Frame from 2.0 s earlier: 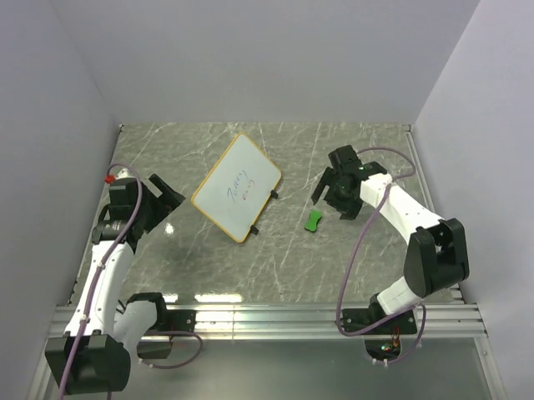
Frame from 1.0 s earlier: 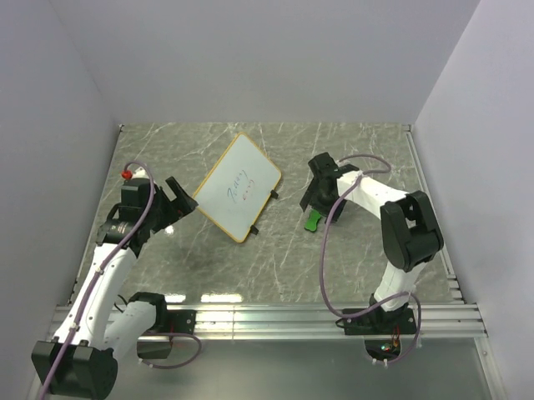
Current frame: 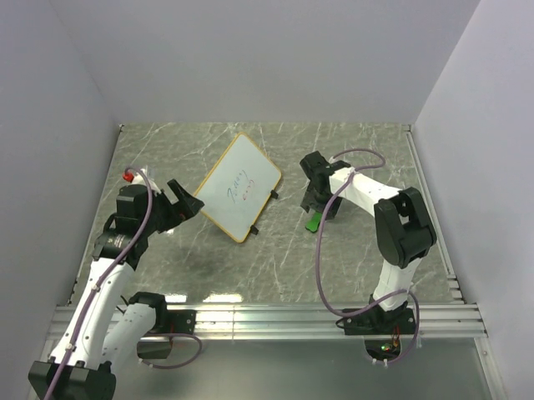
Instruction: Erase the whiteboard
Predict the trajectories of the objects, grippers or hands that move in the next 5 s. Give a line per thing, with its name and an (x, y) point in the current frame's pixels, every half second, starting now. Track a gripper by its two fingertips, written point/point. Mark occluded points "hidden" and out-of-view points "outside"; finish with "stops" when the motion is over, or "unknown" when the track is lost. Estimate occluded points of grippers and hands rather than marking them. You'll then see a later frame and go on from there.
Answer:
green bone-shaped eraser: (315, 222) (314, 222) (310, 214) (294, 186) (277, 162) (255, 155) (242, 158) (234, 179) (241, 191) (230, 186) (225, 186)
robot's left gripper: (179, 215)/(201, 203) (178, 214)/(201, 202) (180, 219)/(201, 206) (193, 229)/(207, 219) (193, 222)/(206, 213) (201, 209)/(210, 205) (213, 210)/(216, 209) stops
robot's right gripper: (310, 211)/(326, 218) (312, 217)/(325, 222) (314, 220)/(320, 222) (287, 167)/(293, 170) (275, 157)/(281, 161) (253, 151)/(258, 155) (238, 154)/(244, 158) (234, 174)/(239, 177) (238, 192)/(244, 194) (222, 180)/(228, 183) (223, 184)/(228, 186)

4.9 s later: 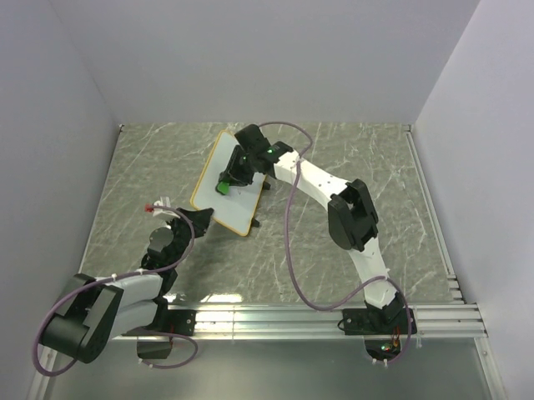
yellow-framed whiteboard: (231, 183) (230, 183) (227, 182) (226, 182) (226, 181) (224, 180) (221, 178) stops
green bone-shaped eraser: (224, 185) (228, 191) (230, 172) (239, 172) (234, 191) (230, 196) (228, 177) (237, 178) (239, 185) (223, 177) (233, 193)
robot's right gripper: (222, 182)/(227, 184) (224, 188)/(230, 191) (234, 160)/(238, 164) (241, 161)/(245, 164) (229, 191)/(233, 194) (226, 198)/(231, 201) (223, 169)/(227, 172) (226, 161)/(230, 164) (237, 185)/(241, 188) (217, 175)/(222, 178) (229, 190)/(234, 193)

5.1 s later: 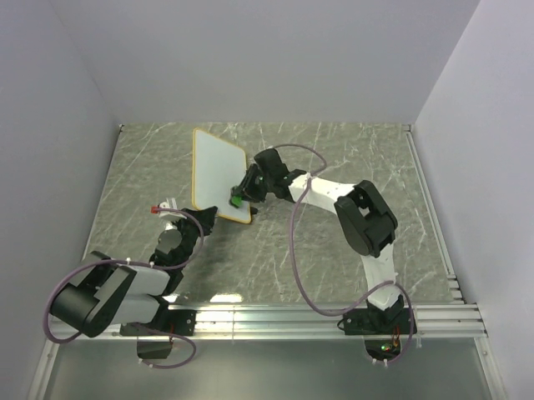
yellow-framed whiteboard: (220, 177) (226, 178) (232, 181) (235, 179) (235, 179) (235, 179) (236, 179) (240, 176) (235, 174) (234, 167) (232, 175)
green bone-shaped eraser: (237, 198) (275, 191) (309, 208) (312, 218) stops
robot's left gripper: (215, 208)/(216, 207) (224, 217)/(228, 216) (222, 231)/(232, 229) (223, 224)/(233, 222) (222, 214)/(235, 211) (196, 202)/(210, 197) (200, 199)/(210, 195) (211, 183)/(212, 183) (205, 178)/(206, 178) (213, 176)/(213, 176) (212, 183)/(213, 183)
robot's right gripper: (234, 195)/(239, 198) (271, 189)/(277, 191) (310, 201)/(316, 204) (314, 211)/(328, 216) (314, 211)/(329, 216) (311, 208)/(325, 212) (313, 209)/(327, 214) (314, 211)/(326, 215) (314, 212)/(325, 215) (315, 216)/(326, 219) (318, 220)/(328, 223)

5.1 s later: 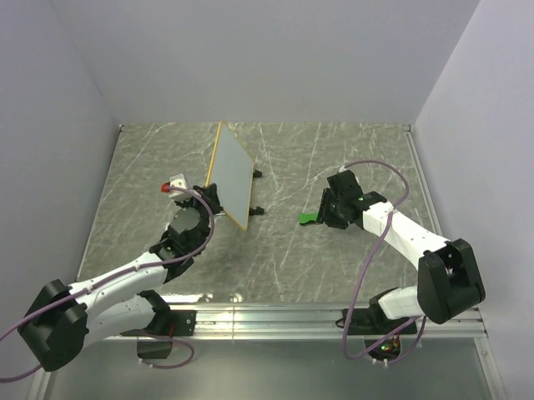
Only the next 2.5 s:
robot's left gripper: (211, 183)/(212, 183) (219, 186)/(220, 186) (222, 192)/(225, 191) (208, 201)/(221, 196) (189, 206)/(212, 200) (168, 217)/(197, 210)
robot's right gripper: (318, 220)/(328, 223) (318, 221)/(328, 224) (317, 223)/(331, 228) (314, 221)/(331, 226) (307, 195)/(325, 201) (291, 166)/(311, 175)

